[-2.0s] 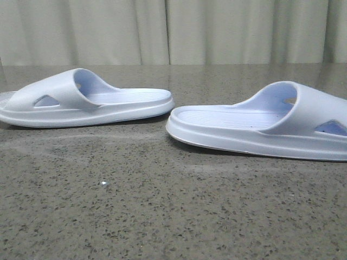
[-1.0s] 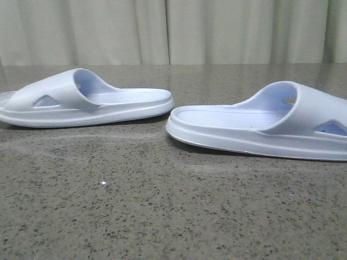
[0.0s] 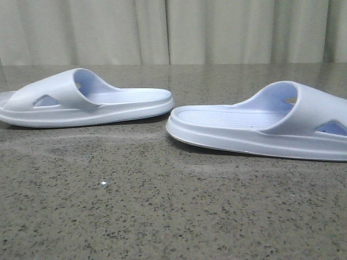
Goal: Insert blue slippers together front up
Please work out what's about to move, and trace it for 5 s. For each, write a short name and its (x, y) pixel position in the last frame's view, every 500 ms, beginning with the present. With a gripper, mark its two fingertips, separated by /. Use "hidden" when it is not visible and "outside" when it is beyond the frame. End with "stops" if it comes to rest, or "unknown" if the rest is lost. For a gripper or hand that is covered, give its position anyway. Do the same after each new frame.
pale blue slipper: (85, 102) (85, 102) (85, 102) (85, 102) (85, 102) (85, 102) (85, 102) (86, 101) (88, 99) (93, 94) (97, 27)
left gripper: outside outside outside outside outside outside outside (17, 80)/(2, 118) (18, 95)/(8, 117) (23, 93)/(16, 109) outside

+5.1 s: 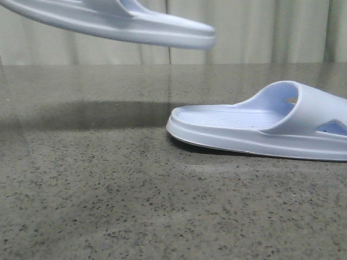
pale blue slipper: (98, 11) (87, 48) (88, 45) (89, 42) (89, 43) (90, 43) (90, 44) (91, 44) (93, 42) (97, 40) (109, 36)
pale blue slipper: (277, 127) (277, 127) (277, 127) (277, 127) (277, 127) (275, 127) (270, 122) (273, 90) (285, 23) hidden (230, 0)

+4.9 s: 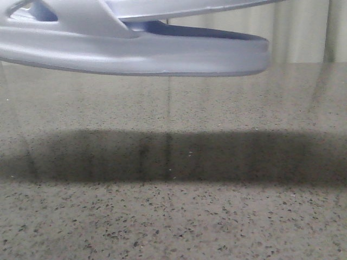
pale blue slipper: (107, 35) (117, 39) (133, 0) (116, 10) (97, 25) (102, 27) (118, 20) (149, 0) (168, 0) (141, 3) (129, 73)
pale blue slipper: (228, 0) (239, 0) hidden hidden (202, 0) (211, 0) (217, 0) hidden hidden hidden (241, 54)

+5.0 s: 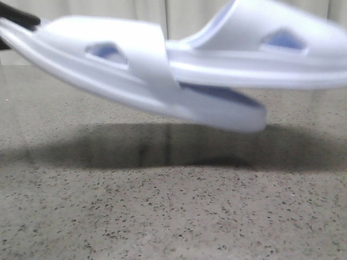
pale blue slipper: (129, 73) (143, 103) (152, 125) (152, 127) stops
pale blue slipper: (241, 54) (237, 75) (237, 96) (233, 94) stops
left gripper: (39, 22)/(26, 45) (59, 72)/(47, 93) (75, 77)/(53, 125) (37, 82)/(4, 118) outside outside outside outside outside outside outside

